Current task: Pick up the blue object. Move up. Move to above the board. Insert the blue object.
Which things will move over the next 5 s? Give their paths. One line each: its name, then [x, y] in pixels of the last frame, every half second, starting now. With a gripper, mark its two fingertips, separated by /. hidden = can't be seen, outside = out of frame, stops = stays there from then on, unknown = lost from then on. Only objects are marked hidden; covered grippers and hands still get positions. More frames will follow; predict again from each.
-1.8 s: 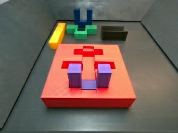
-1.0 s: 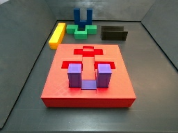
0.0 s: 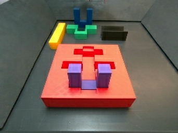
blue U-shaped block: [83, 18] [83, 18] [83, 18] [83, 18] [83, 18] [84, 17] [85, 16] [85, 15] [85, 8] hidden hidden
gripper: [104, 2]/[89, 0] [103, 3]/[88, 1] [101, 8]/[86, 7] [99, 13]/[84, 11] [98, 15]/[83, 14] [94, 14]/[87, 14] [94, 14]/[87, 14] [94, 13]/[88, 13] [94, 5]/[88, 4] outside outside

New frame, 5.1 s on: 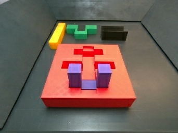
blue U-shaped block: hidden hidden hidden hidden [85, 0] [93, 8] [94, 26] [95, 39] [92, 39] [91, 39] [88, 41]
gripper: outside outside outside outside outside outside [113, 21]/[100, 21] [112, 34]/[100, 34] [108, 36]/[96, 35] [107, 35]/[96, 35] [104, 37]/[93, 37]

